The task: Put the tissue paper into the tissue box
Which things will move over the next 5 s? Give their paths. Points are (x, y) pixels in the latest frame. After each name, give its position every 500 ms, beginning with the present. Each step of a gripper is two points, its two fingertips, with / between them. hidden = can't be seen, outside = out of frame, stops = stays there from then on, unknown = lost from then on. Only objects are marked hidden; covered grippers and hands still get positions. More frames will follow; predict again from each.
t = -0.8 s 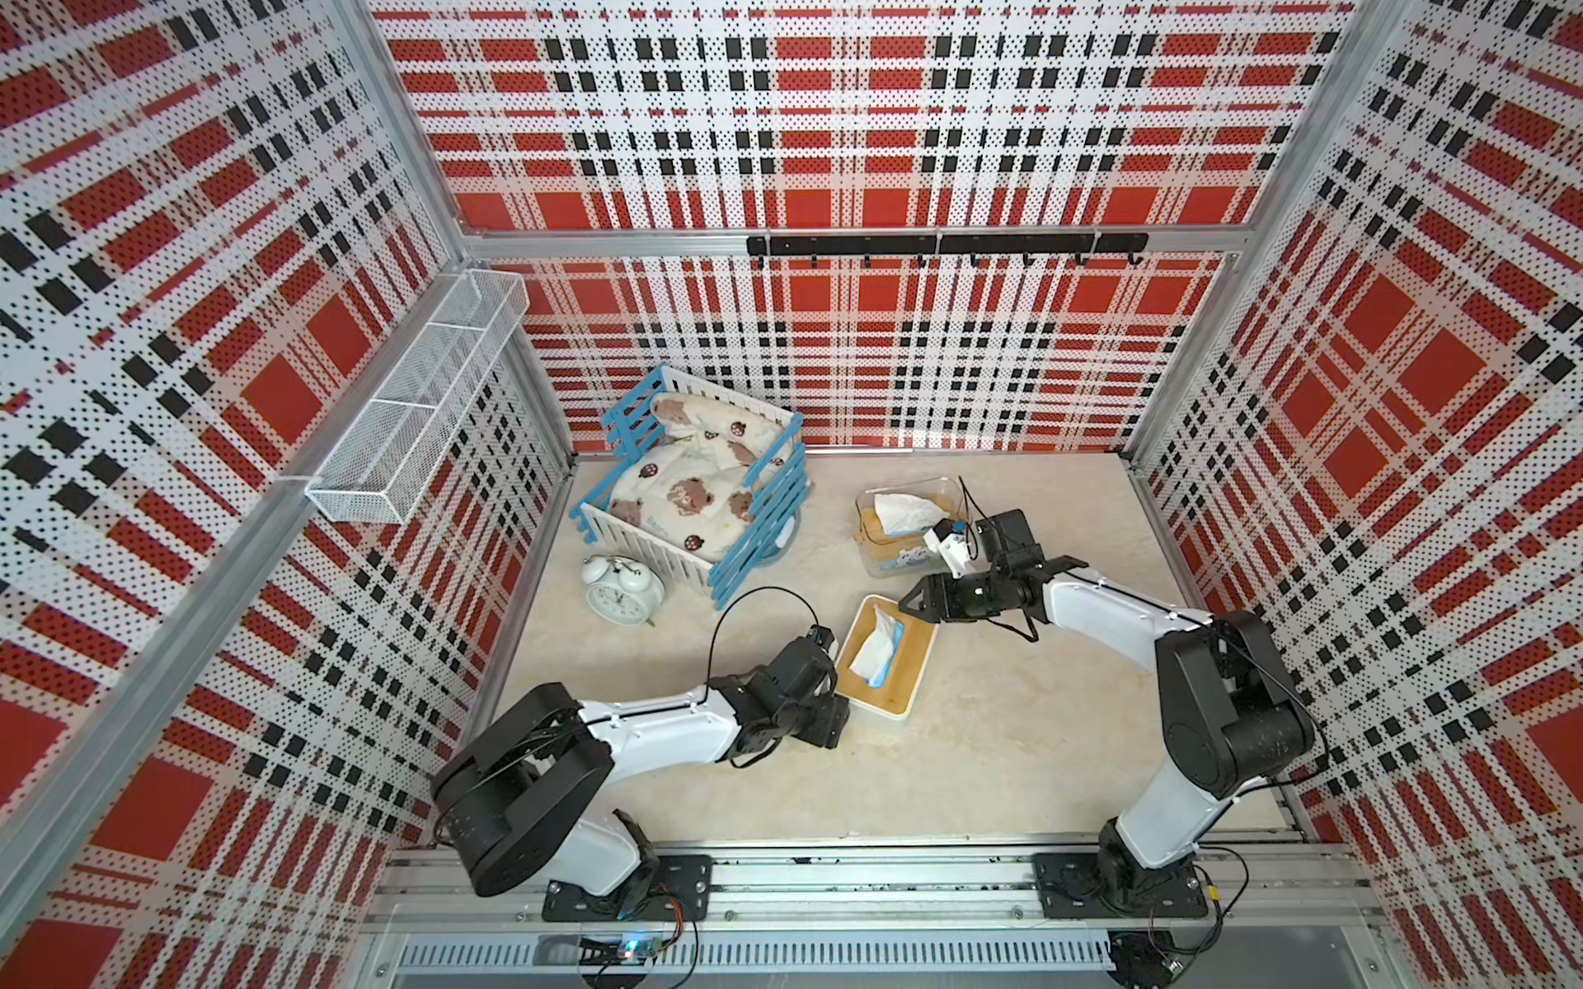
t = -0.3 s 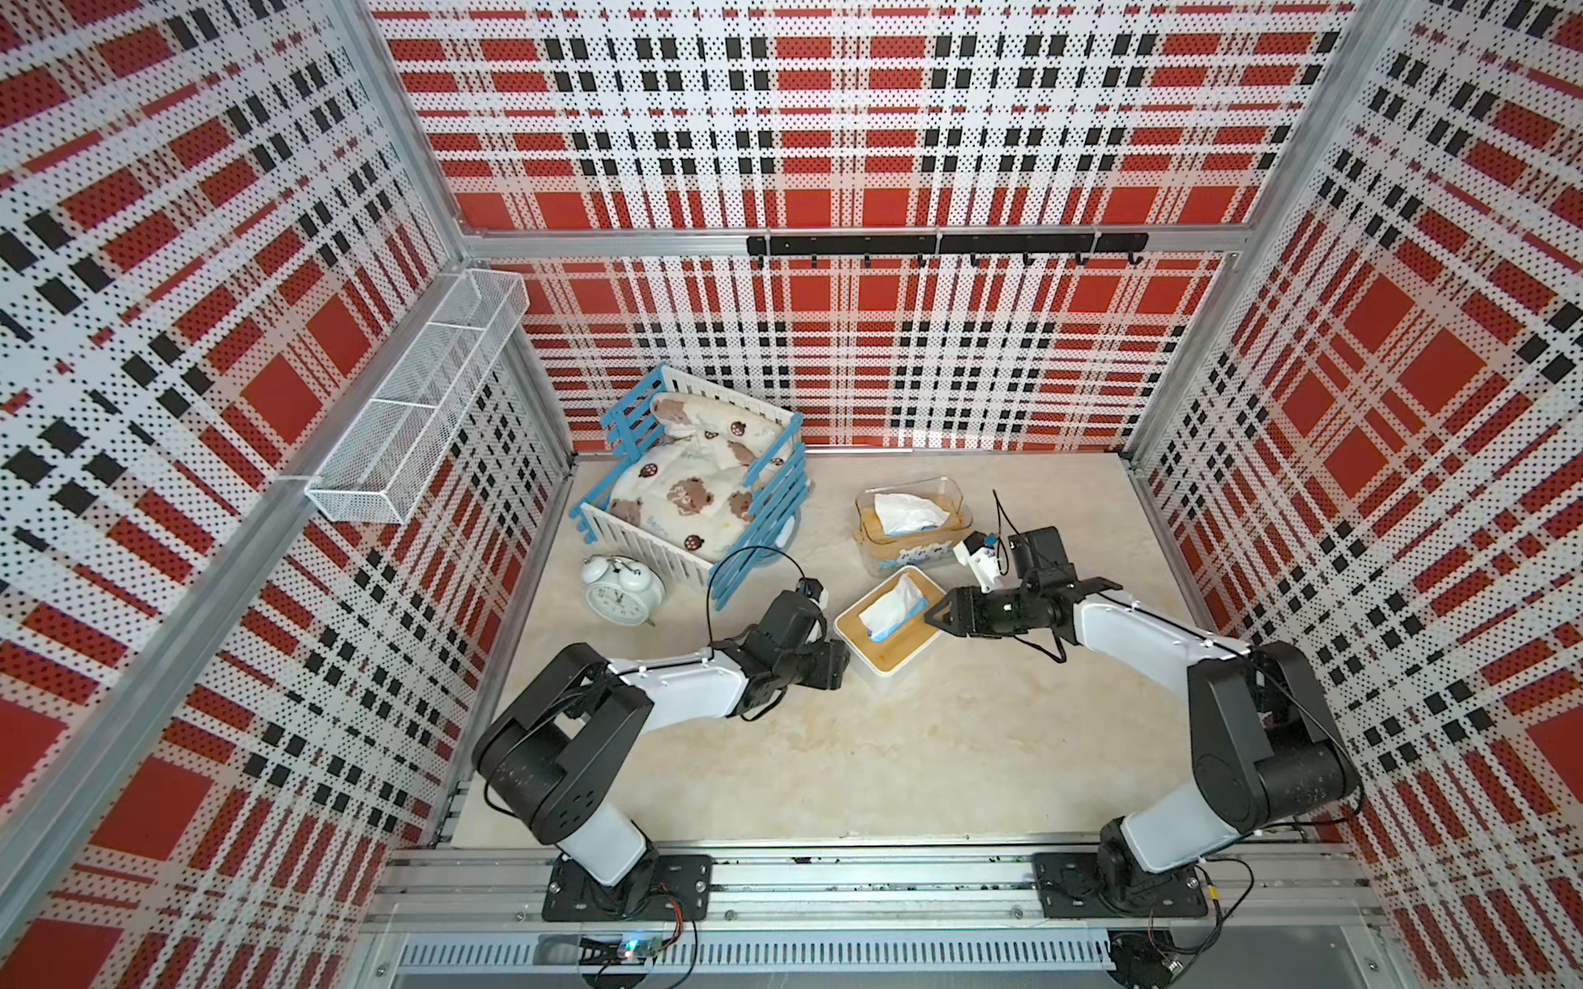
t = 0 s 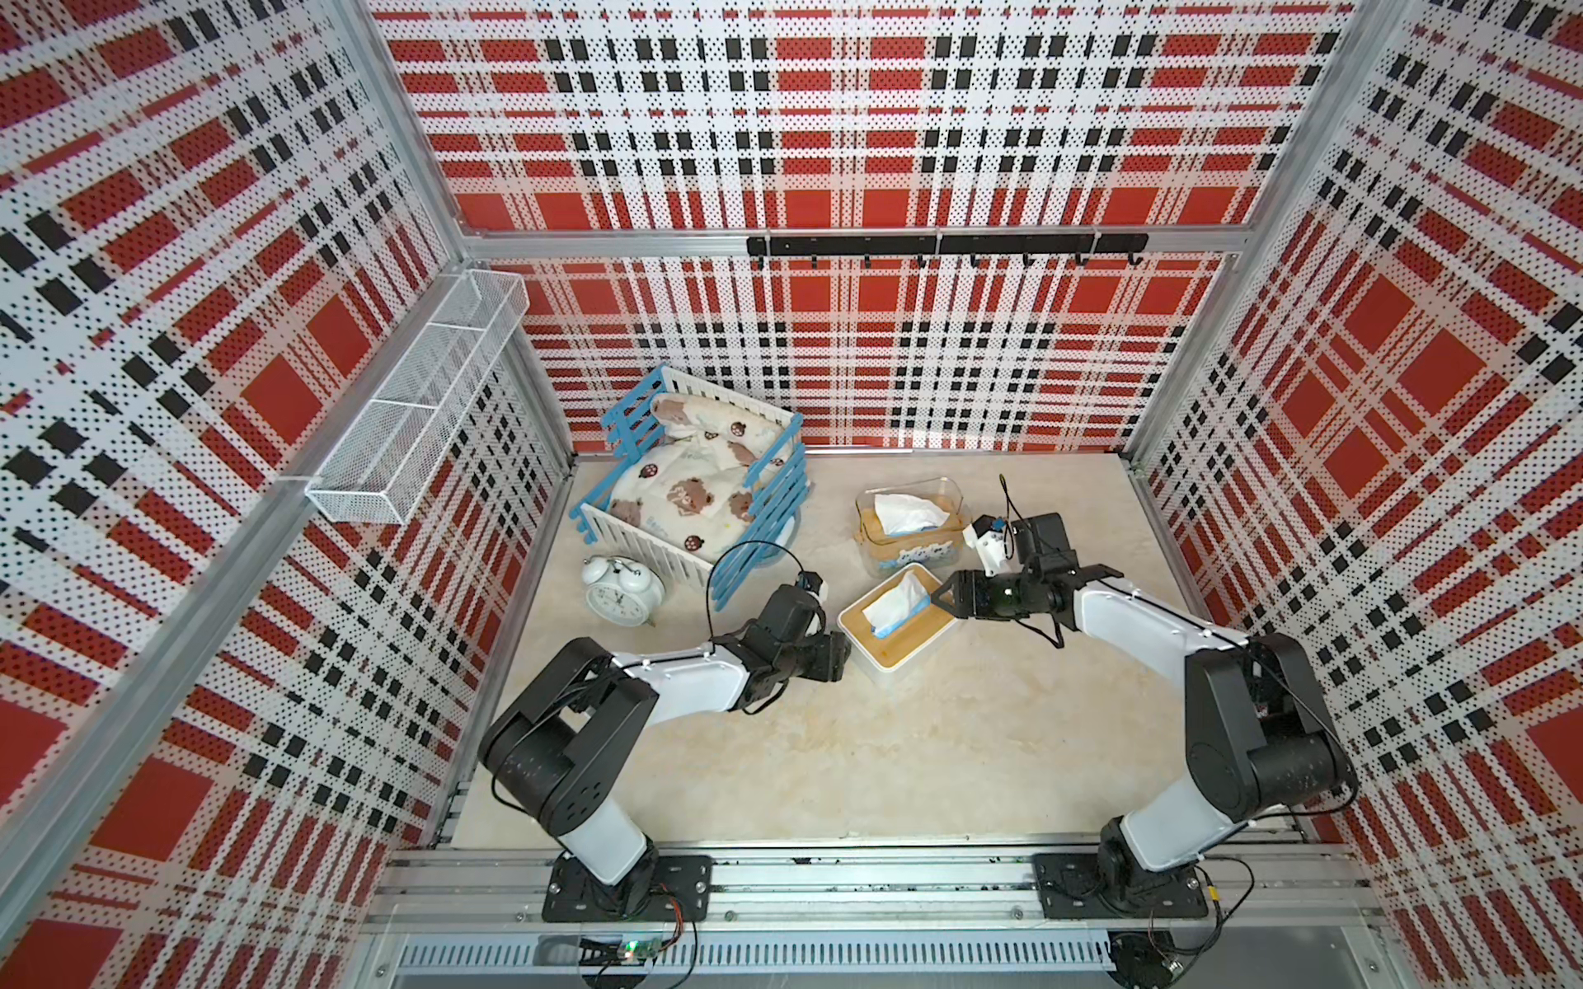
robot's left gripper: (812, 645)/(849, 651) (822, 637)/(857, 643) (824, 636)/(859, 642) (821, 620)/(854, 623) (810, 588)/(843, 589) (753, 541)/(793, 539) (622, 573)/(682, 549) (600, 596)/(662, 576) (609, 583)/(671, 571) stops
robot's right gripper: (934, 598)/(959, 601) (939, 591)/(967, 591) (946, 579)/(977, 579) (947, 610)/(972, 612) (954, 604)/(984, 607) (1016, 547)/(1060, 549) (1060, 584)/(1118, 595) (1056, 595)/(1117, 603) (1046, 576)/(1107, 582) stops

